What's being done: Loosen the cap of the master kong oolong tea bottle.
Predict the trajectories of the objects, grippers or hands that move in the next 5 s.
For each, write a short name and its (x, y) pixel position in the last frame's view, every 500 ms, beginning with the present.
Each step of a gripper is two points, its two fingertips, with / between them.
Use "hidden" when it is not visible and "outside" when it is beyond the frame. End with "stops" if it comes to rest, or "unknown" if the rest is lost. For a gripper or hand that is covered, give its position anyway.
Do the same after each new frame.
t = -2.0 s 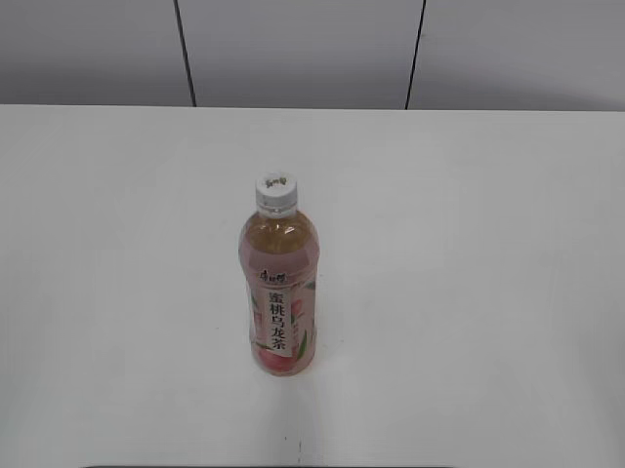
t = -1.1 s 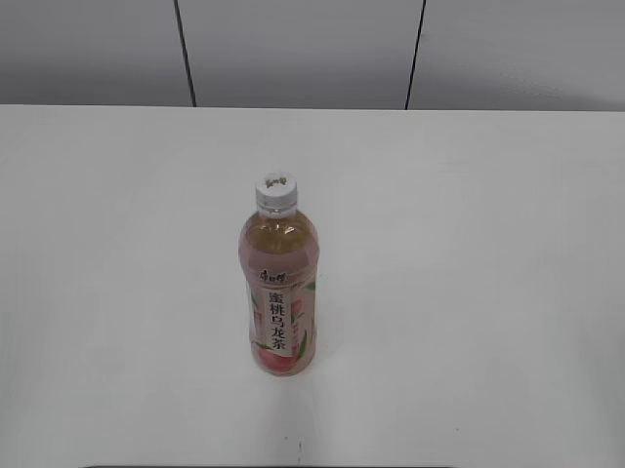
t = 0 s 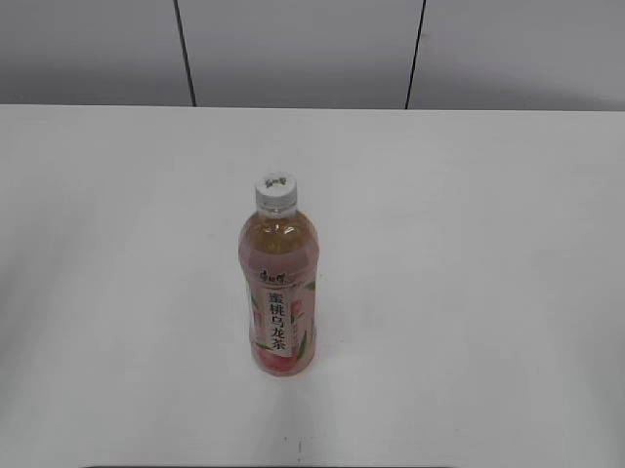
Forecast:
robot's left gripper: outside outside (36, 130)/(61, 133) (132, 179)/(171, 203) (178, 228)/(202, 268) (221, 251)/(241, 300) (246, 230)/(272, 275) (258, 239)/(283, 282) (286, 244)/(310, 290) (294, 234)/(318, 271) (294, 235)/(316, 269)

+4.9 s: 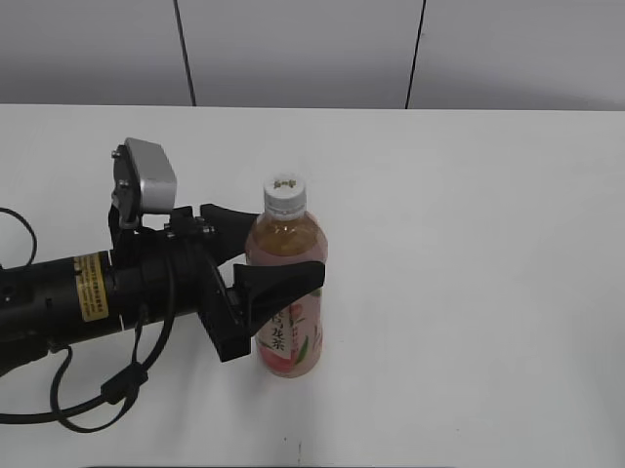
robot's right gripper: outside outside outside (623, 194)/outside (440, 64)/(474, 44) (315, 49)/(348, 35) (210, 94)/(259, 79) (253, 165)/(302, 143) (254, 184)/(301, 162) (259, 183)/(306, 161) (254, 197)/(300, 175)

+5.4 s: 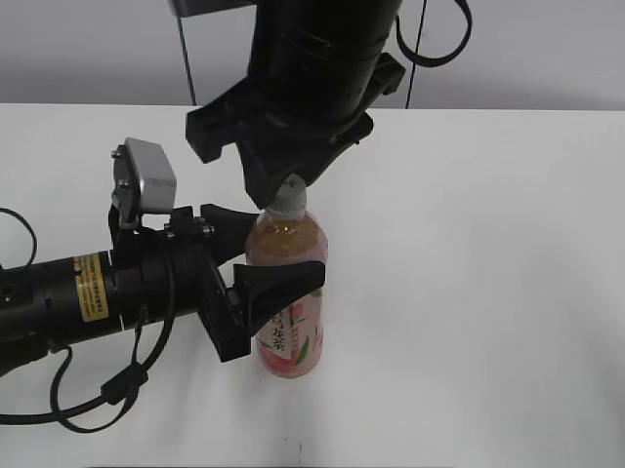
robot's right gripper: (259, 195)/(296, 178) (266, 194)/(294, 179) (268, 197)/(289, 176) (282, 198)/(288, 170) (294, 197)/(279, 169) (298, 196)/(273, 171) (299, 194)/(267, 176) (295, 202)/(270, 169) (270, 192)/(277, 131) (230, 147)/(291, 114) (257, 191)/(317, 159)

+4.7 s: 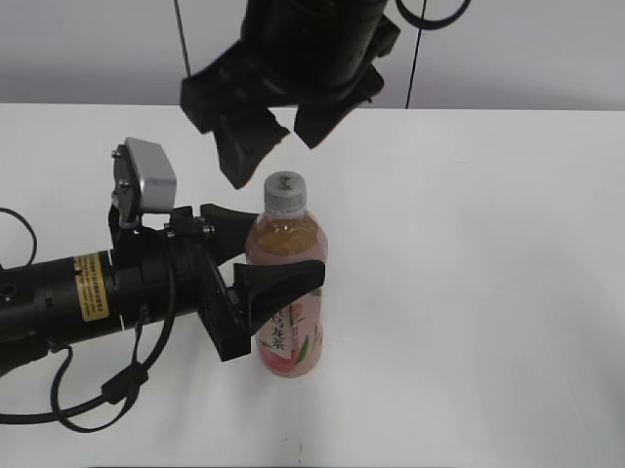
robot's right gripper: (242, 172)/(303, 140) (258, 195)/(315, 165) (265, 211)/(304, 188) (273, 209)/(296, 189) (285, 213)/(287, 184) (301, 210)/(274, 186) (306, 201)/(268, 191) (307, 196)/(269, 191) (305, 185)/(268, 183) stops

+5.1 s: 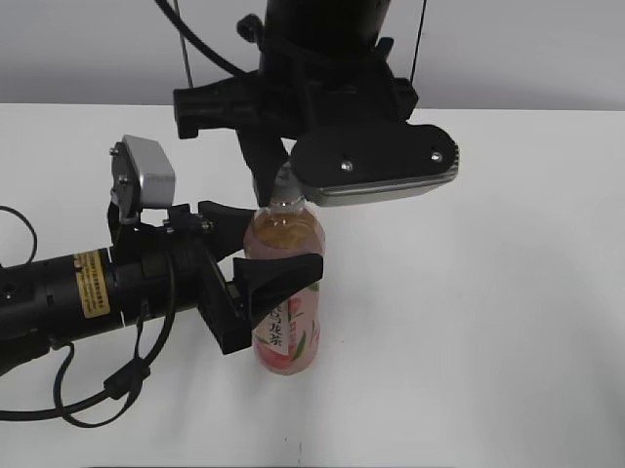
white bottle cap: (283, 182) (283, 182) (285, 165) (325, 132) (435, 96) (471, 163) (502, 238) (526, 305) (515, 307) stops
robot's right gripper: (304, 181)/(268, 186) (302, 179)/(269, 187) (298, 153)/(261, 158) (330, 141)/(294, 135) (447, 116)/(432, 93) (549, 231)/(549, 214) (559, 286)/(571, 271) (518, 304)/(558, 288) (588, 299)/outside outside/(545, 176) outside

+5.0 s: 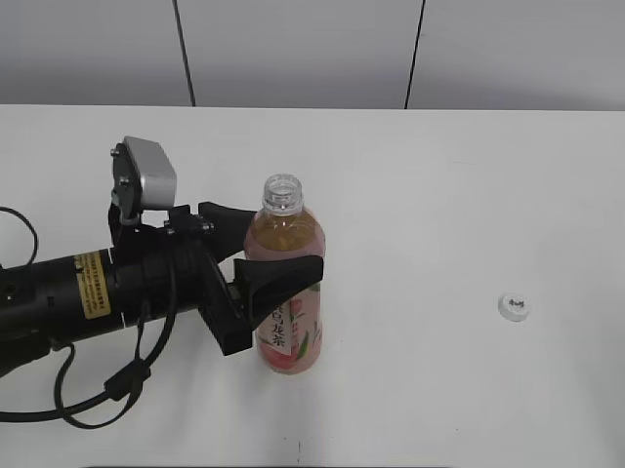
robot's left gripper: (292, 229)/(314, 261) (289, 224)/(317, 264) (287, 204)/(317, 245) (281, 161)/(313, 206) (254, 80)/(289, 123) (187, 43)/(231, 83) outside outside outside stops

